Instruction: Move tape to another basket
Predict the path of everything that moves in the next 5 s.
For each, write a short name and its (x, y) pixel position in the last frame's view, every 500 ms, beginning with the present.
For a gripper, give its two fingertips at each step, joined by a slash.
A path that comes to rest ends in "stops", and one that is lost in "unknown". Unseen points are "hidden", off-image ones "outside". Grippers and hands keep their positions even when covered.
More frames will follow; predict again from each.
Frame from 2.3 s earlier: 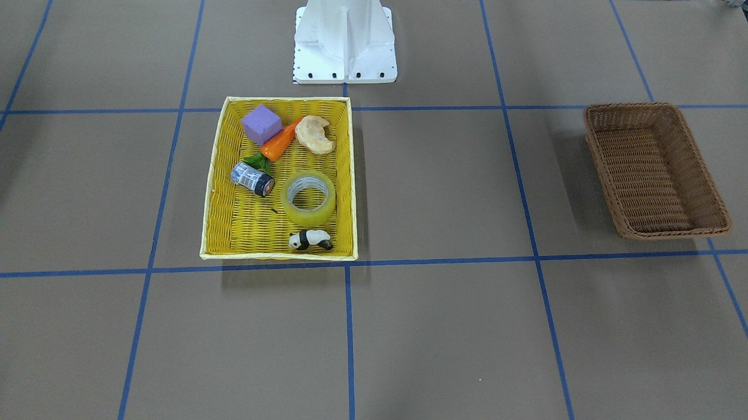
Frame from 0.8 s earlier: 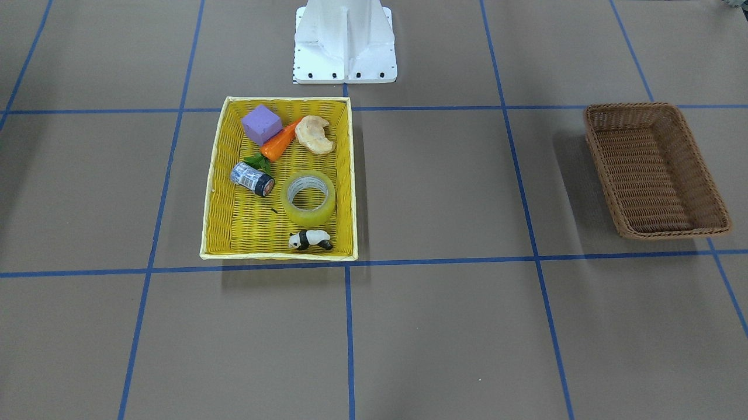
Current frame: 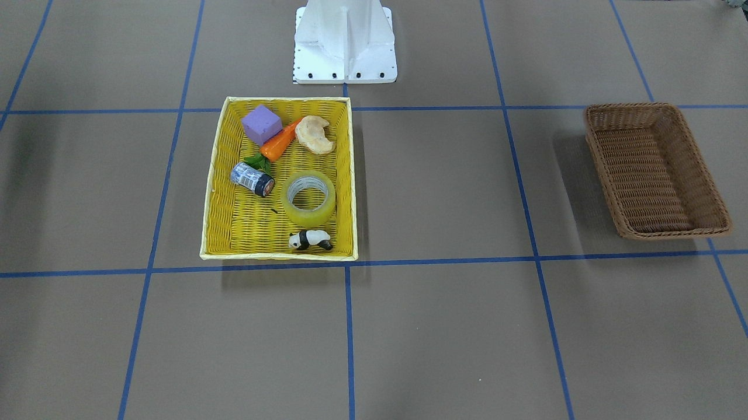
yellow tape roll: (310, 198) (310, 198) (310, 198) (310, 198) (310, 198) (310, 197) (309, 193) (308, 189) (310, 185) (335, 176) (388, 196)
robot's right gripper: outside (53, 190)/(0, 224) (209, 189)/(162, 214) (271, 185)/(228, 202) (293, 183)/(256, 196) (301, 194)/(271, 204) (299, 198)/(276, 206) (290, 201)/(281, 204) (289, 190)/(279, 194) (314, 183)/(303, 187) (361, 188)/(350, 191)

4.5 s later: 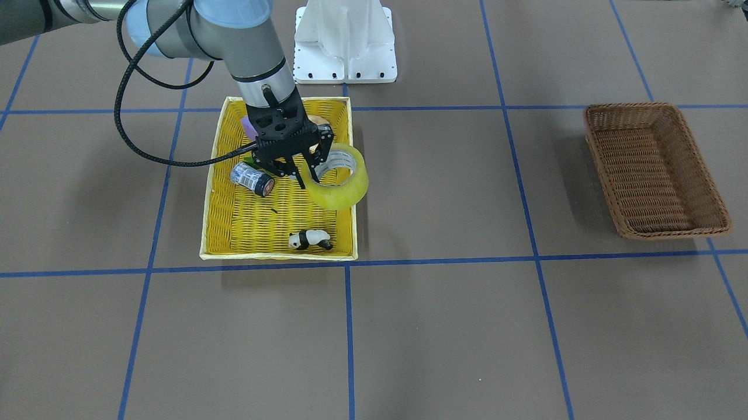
yellow tape roll: (335, 176) (390, 196) (436, 207) (463, 197) (491, 186) (508, 178) (515, 173) (515, 174) (514, 178) (512, 182) (532, 181)
robot's left gripper: outside outside outside/(709, 202) (665, 225)/(632, 189) (600, 210)/(570, 172) (570, 205)/(540, 166) (553, 201)/(525, 162) (542, 195)/(523, 167) (540, 193)/(523, 169) (541, 195)/(524, 171) (548, 196)/(532, 174)
robot's right gripper: (315, 183)/(304, 186) (363, 189)/(352, 192) (421, 221)/(410, 224) (457, 205)/(446, 210) (472, 195)/(461, 199) (490, 183)/(479, 187) (495, 179)/(485, 184) (498, 177)/(485, 183) (508, 163)/(463, 185) (503, 147)/(455, 173) (470, 161)/(422, 186)

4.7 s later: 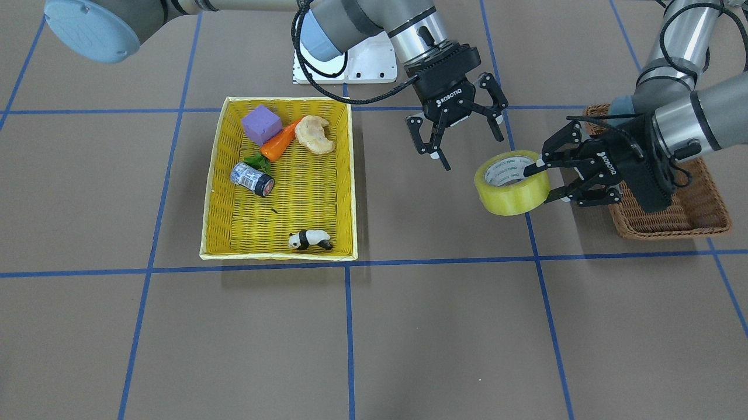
yellow tape roll: (512, 183) (542, 179) (572, 176) (599, 168) (615, 145) (627, 134) (635, 137) (641, 146) (646, 157) (650, 166) (650, 166)
robot's left gripper: (542, 195)/(526, 172) (553, 197)/(537, 175) (588, 195)/(572, 176) (629, 175)/(615, 160) (644, 147)/(633, 135) (652, 136)/(642, 125) (658, 140)/(649, 131) (662, 145)/(653, 137) (669, 153)/(657, 141) (699, 161)/(684, 144) outside/(738, 154)
robot's right gripper: (499, 144)/(451, 171) (448, 182)/(398, 205) (329, 260)/(275, 278) (180, 302)/(119, 317) (16, 296)/outside outside outside outside outside outside outside

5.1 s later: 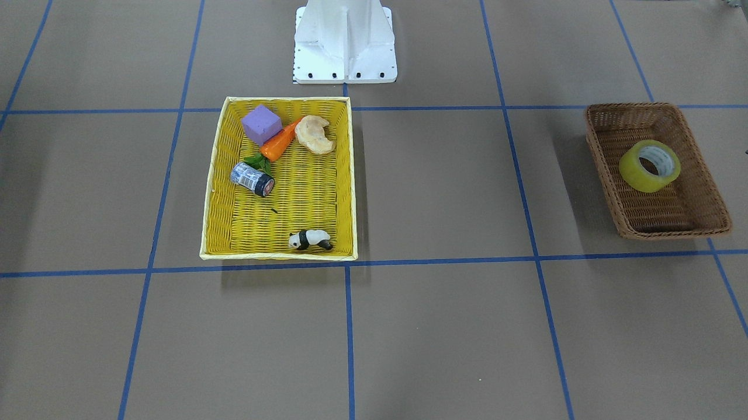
robot's left gripper: outside/(746, 157) outside outside outside outside outside outside stops

